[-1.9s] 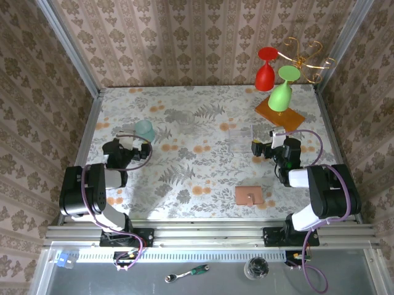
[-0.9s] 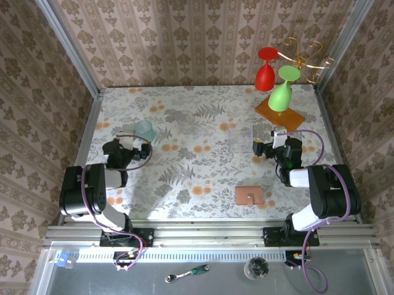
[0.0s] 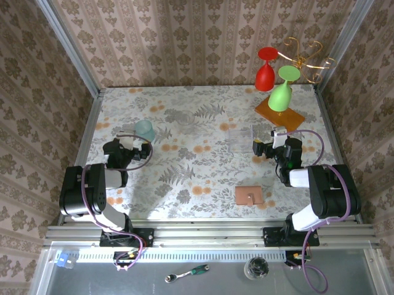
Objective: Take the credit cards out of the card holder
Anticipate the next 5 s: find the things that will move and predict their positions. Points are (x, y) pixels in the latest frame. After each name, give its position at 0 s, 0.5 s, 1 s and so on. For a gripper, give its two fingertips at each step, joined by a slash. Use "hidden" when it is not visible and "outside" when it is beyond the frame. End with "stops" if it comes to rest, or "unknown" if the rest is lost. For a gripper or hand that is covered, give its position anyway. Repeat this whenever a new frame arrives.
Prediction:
clear plastic tray: (241, 140) (241, 140) (241, 140) (241, 140) (241, 140) (240, 140) (238, 140) (237, 140) (232, 141) (224, 143) (219, 144)
robot's left gripper: (127, 137)/(147, 141) (127, 137)/(147, 140) (123, 135)/(144, 137) (116, 134)/(138, 133) (119, 136)/(138, 130) (122, 140)/(139, 133) (114, 144)/(128, 133) stops
robot's right gripper: (256, 139)/(276, 136) (256, 139)/(276, 136) (257, 135)/(277, 132) (255, 136)/(276, 133) (253, 140)/(272, 141) (243, 136)/(260, 140) (239, 133)/(254, 138) (235, 130)/(250, 134) (227, 132)/(242, 136) (219, 134)/(234, 139) (215, 140)/(231, 142)

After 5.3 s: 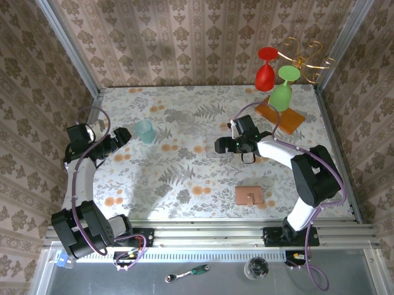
clear plastic tray: (219, 144) (219, 144) (219, 143) (217, 140) (216, 137) (216, 134) stops
robot's right gripper: (217, 147)/(233, 146) (216, 156)/(232, 150) (216, 155)/(233, 149) (213, 149)/(229, 144) (212, 147)/(227, 140) (215, 142)/(228, 136) (218, 146)/(233, 141) (223, 144)/(237, 141) (223, 143)/(239, 141) (227, 167)/(244, 165) (239, 202)/(257, 204)

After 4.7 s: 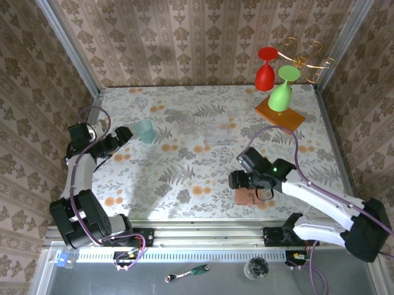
pink leather card holder: (249, 195) (249, 195) (248, 195) (247, 195) (245, 194) (243, 193) (241, 192) (225, 185) (212, 179) stops
robot's left gripper: (119, 145)/(131, 134) (121, 144)/(134, 134) (122, 144)/(135, 134) (122, 146)/(136, 136) (122, 146)/(136, 136) (122, 146)/(136, 136) (122, 146)/(136, 136) (123, 146)/(136, 136) (129, 145)/(143, 136) (154, 150)/(170, 145) (170, 163)/(181, 156)
robot's right gripper: (233, 181)/(249, 181) (237, 202)/(257, 207) (236, 192)/(256, 200) (238, 183)/(258, 192) (236, 182)/(257, 187) (234, 191)/(256, 194) (233, 190)/(251, 191) (216, 181)/(233, 181) (205, 177)/(221, 177) (203, 176)/(222, 175) (206, 173)/(218, 173)

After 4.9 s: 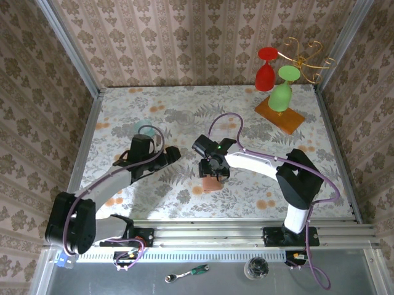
robot's left gripper: (168, 160)/(180, 154) (183, 169)/(190, 164) (191, 168)/(196, 164) (193, 169)/(198, 166) (194, 169)/(198, 166) (197, 168)/(201, 165) (201, 169)/(203, 168) (203, 175)/(204, 174) stops
robot's right gripper: (205, 173)/(219, 172) (208, 173)/(217, 172) (210, 176)/(218, 175) (212, 178)/(218, 177) (213, 178)/(216, 177) (214, 177)/(215, 177) (211, 177)/(211, 177) (210, 177)/(210, 177) (218, 177)/(222, 177) (218, 175)/(223, 175) (216, 177)/(220, 177)

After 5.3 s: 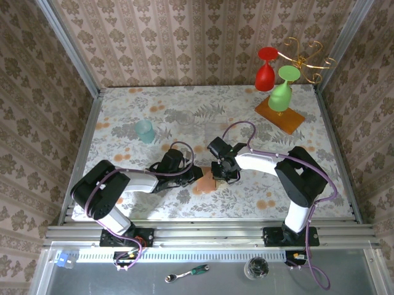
pink leather card holder: (207, 179) (207, 179) (213, 175) (210, 171) (207, 169) (208, 170) (209, 171) stops
robot's left gripper: (203, 175)/(204, 174) (203, 175)/(204, 174) (198, 168)/(200, 167) (191, 165)/(193, 163) (185, 167)/(187, 166) (183, 168)/(184, 166) (187, 171)/(189, 170) (195, 169)/(196, 168) (198, 170)/(199, 169) (197, 172)/(197, 171) (197, 172)/(197, 172)
robot's right gripper: (217, 178)/(220, 178) (218, 177)/(219, 177) (224, 172)/(225, 172) (221, 165)/(222, 165) (213, 163)/(214, 163) (211, 162)/(212, 161) (220, 162)/(221, 161) (233, 167)/(234, 166) (233, 167)/(234, 167) (231, 170)/(236, 169) (235, 171)/(244, 170)

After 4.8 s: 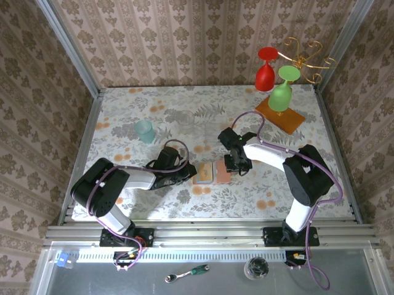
robot's left gripper: (197, 172)/(197, 172) (196, 173)/(196, 172) (196, 172)/(196, 172) (195, 173)/(195, 172) (195, 164)/(195, 164) (194, 164)/(195, 163) (194, 163)/(195, 163) (194, 163)/(195, 162) (195, 164)/(196, 163) stops
robot's right gripper: (232, 169)/(240, 169) (238, 171)/(248, 171) (239, 172)/(246, 172) (239, 172)/(246, 172) (238, 170)/(247, 170) (237, 166)/(246, 166) (228, 160)/(237, 160) (221, 166)/(231, 165) (222, 168)/(233, 167) (225, 170)/(237, 169) (227, 171)/(240, 170)

